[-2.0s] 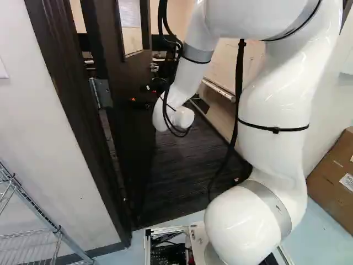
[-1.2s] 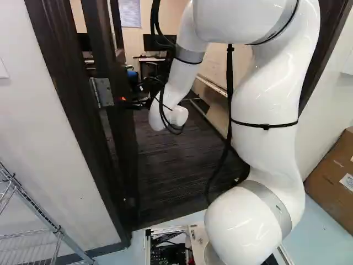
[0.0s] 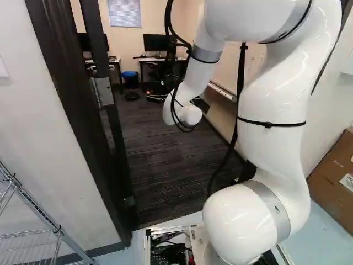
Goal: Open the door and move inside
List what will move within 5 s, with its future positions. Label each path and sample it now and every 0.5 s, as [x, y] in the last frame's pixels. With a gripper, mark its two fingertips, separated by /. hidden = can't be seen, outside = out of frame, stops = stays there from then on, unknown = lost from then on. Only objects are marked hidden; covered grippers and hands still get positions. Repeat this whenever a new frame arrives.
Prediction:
dark wooden door with window: [107, 99] [107, 99] [107, 99] [107, 99] [107, 99] [107, 99] [107, 99] [106, 100] [102, 103] [93, 107] [83, 113]
robot's right gripper: [148, 92]/[167, 87] [150, 92]/[170, 88] [156, 95]/[176, 90] [165, 100]/[186, 97] [175, 110]/[198, 108] [181, 117]/[204, 116] [183, 120]/[207, 119] stops

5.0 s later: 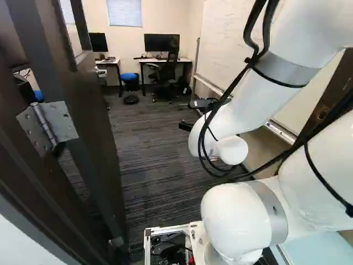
dark wooden door with window: [82, 113] [70, 124] [60, 135] [52, 144] [47, 150] [41, 158] [35, 172] [30, 195] [27, 223] [20, 246] hidden

